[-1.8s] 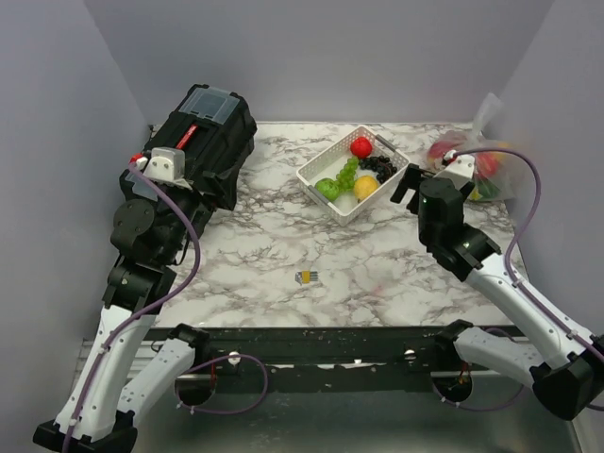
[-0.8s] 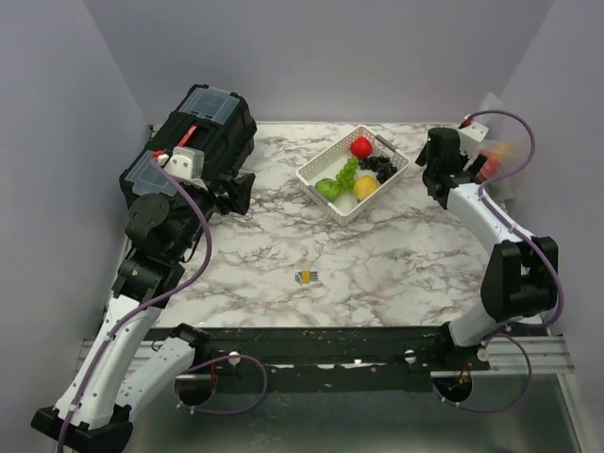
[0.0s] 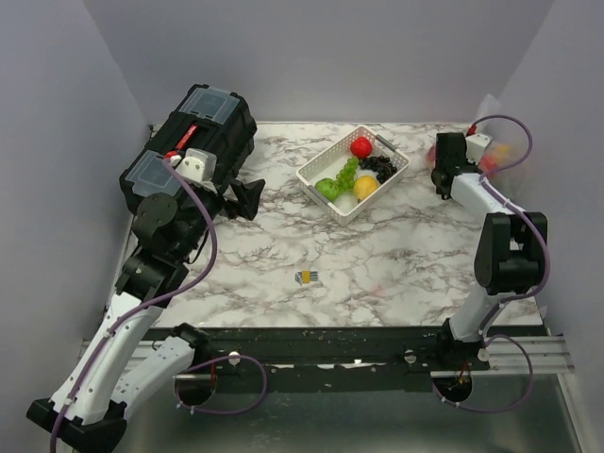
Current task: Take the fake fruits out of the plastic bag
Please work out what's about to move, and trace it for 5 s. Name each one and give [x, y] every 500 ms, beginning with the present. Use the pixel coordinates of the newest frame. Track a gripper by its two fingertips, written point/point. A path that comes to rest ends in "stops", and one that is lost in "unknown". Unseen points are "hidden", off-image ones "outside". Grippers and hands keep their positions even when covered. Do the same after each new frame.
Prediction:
clear plastic bag of fake fruits: [476, 165] [451, 192] [422, 220] [379, 256] [371, 264] [366, 269] stops
robot's left gripper: [225, 165]/[263, 179] [232, 167]/[269, 182] [247, 171]/[282, 187] [256, 174]/[289, 189] [269, 176]/[300, 192] [324, 223]/[344, 237] [346, 243]/[360, 255] [346, 244]/[360, 254] [353, 247]/[357, 250] [352, 247]/[352, 248] [333, 238]/[341, 243]
robot's right gripper: [460, 183]/[462, 184] [432, 215]/[432, 215] [367, 250]/[367, 250] [307, 286]/[312, 284] [318, 249]/[336, 244] [359, 258]/[378, 255] [361, 262]/[380, 260] [361, 260]/[379, 258] [355, 261]/[376, 259] [361, 256]/[367, 255] [369, 257]/[369, 257]

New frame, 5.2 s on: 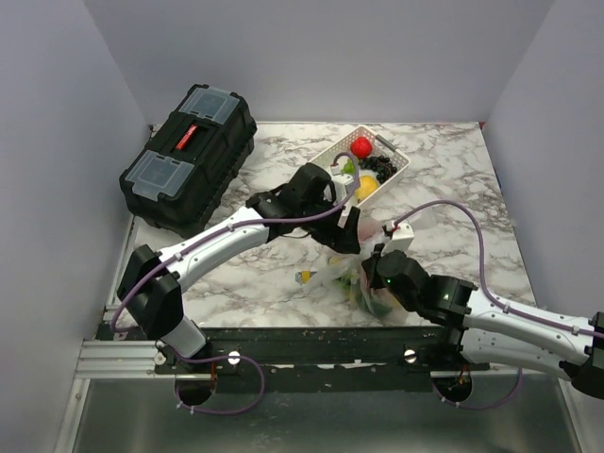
clear plastic bag of fake fruits: [366, 270] [364, 273] [361, 274] [334, 268] [331, 268] [331, 270] [331, 270] [328, 270] [323, 271] stops
robot's left gripper: [339, 238]/[359, 249] [353, 245]/[366, 252] [344, 236]/[344, 236] [306, 226]/[307, 226] [309, 234]/[310, 234] [311, 235]/[311, 235] [312, 235]/[313, 235] [292, 231]/[293, 231] [284, 225]/[304, 234] [318, 220]/[337, 245] [324, 228]/[335, 244]
robot's right gripper: [364, 261]/[364, 261] [358, 264]/[358, 264] [357, 265]/[357, 265] [369, 261]/[371, 261] [328, 253]/[351, 242] [308, 257]/[323, 244] [314, 266]/[324, 257] [340, 249]/[340, 249] [351, 255]/[351, 255] stops

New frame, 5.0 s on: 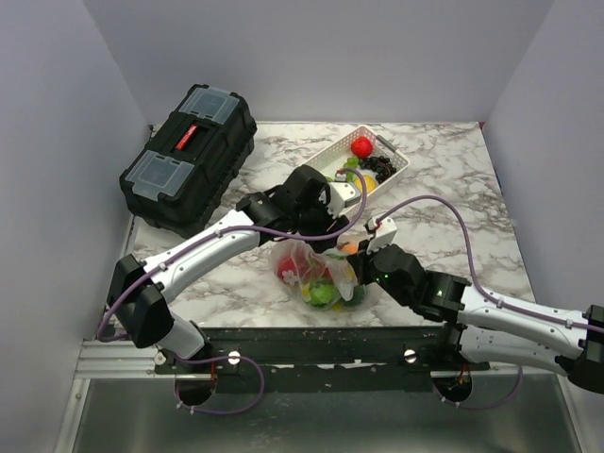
clear plastic bag of fake fruits: [321, 272] [321, 272] [322, 270] [322, 269] [322, 269] [328, 265] [334, 266] [334, 268] [333, 266] [335, 263] [333, 260]
robot's left gripper: [324, 228]/[335, 244] [332, 235]/[337, 242] [316, 224]/[316, 225] [319, 225]/[320, 225] [321, 227]/[321, 227] [308, 217]/[309, 217] [308, 216]/[312, 219] [320, 196]/[343, 213] [330, 217]/[335, 221] [304, 200]/[305, 201] [303, 205]/[305, 206]
robot's right gripper: [350, 255]/[350, 255] [353, 253]/[353, 253] [363, 253]/[363, 253] [341, 254]/[364, 243] [330, 245]/[345, 237] [377, 239]/[377, 239] [383, 243]/[383, 243] [379, 242]/[379, 242] [375, 244]/[378, 244] [403, 239]/[407, 240] [381, 233]/[408, 235]

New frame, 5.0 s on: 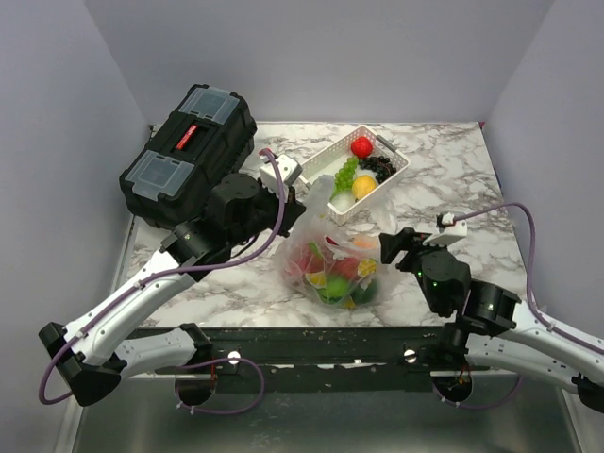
clear plastic bag of fake fruits: [333, 260] [330, 264] [330, 266] [330, 266] [329, 264] [325, 251] [271, 227] [278, 240] [278, 240] [278, 244] [277, 245]
robot's left gripper: [303, 205]/[305, 206] [304, 181]/[334, 207] [323, 197]/[350, 230] [335, 210]/[356, 247] [346, 196]/[349, 198] [261, 156]/[262, 157] [204, 157]/[205, 157] [232, 207]/[233, 207] [246, 217]/[247, 217] [252, 224]/[252, 224] [254, 232]/[254, 233]
robot's right gripper: [382, 233]/[408, 235] [362, 222]/[396, 221] [356, 214]/[391, 212] [359, 214]/[377, 212] [365, 211]/[370, 210] [363, 193]/[363, 193] [317, 149]/[317, 149] [327, 181]/[348, 177] [325, 222]/[351, 221] [300, 247]/[315, 255] [290, 240]/[308, 253]

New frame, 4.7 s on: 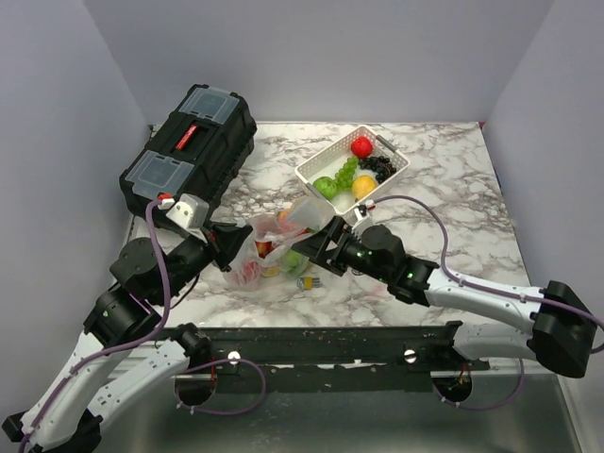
robot's left gripper: [251, 225]/[252, 225] [258, 241]/[258, 242] [255, 246]/[256, 247] [213, 216]/[244, 234] [231, 184]/[268, 206] [252, 188]/[285, 216] [205, 183]/[246, 204] [236, 195]/[271, 219] [240, 206]/[274, 231] [224, 208]/[257, 239] [245, 212]/[265, 224]
robot's right gripper: [294, 245]/[310, 257] [285, 235]/[303, 248] [293, 237]/[300, 241] [304, 243]/[304, 243] [303, 241]/[303, 241] [302, 243]/[302, 243] [291, 249]/[313, 238] [288, 223]/[318, 204] [273, 221]/[300, 204] [269, 228]/[295, 206] [274, 205]/[286, 197]

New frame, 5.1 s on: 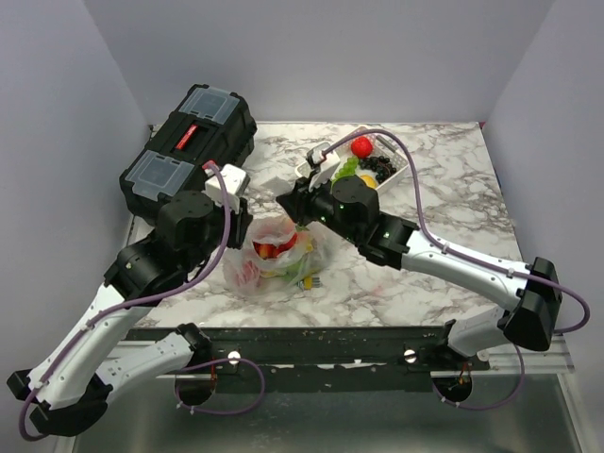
clear plastic bag of fake fruits: [276, 253] [259, 224] [260, 229] [261, 232] [261, 232] [259, 234] [257, 236] [256, 238] [256, 239] stops
robot's left gripper: [243, 212]/[252, 216] [180, 197]/[181, 197] [217, 213]/[218, 213] [229, 222]/[230, 222] [231, 225]/[232, 226] [220, 229]/[240, 241] [217, 167]/[260, 183] [236, 191]/[272, 203] [245, 200]/[273, 211] [253, 202]/[254, 203] [239, 195]/[239, 195]
robot's right gripper: [277, 198]/[281, 196] [296, 123]/[296, 123] [280, 143]/[289, 144] [313, 162]/[337, 169] [268, 222]/[289, 232] [289, 227]/[289, 227] [297, 224]/[297, 224] [303, 225]/[303, 225] [301, 228]/[301, 228] [303, 231]/[303, 231] [330, 260]/[330, 260]

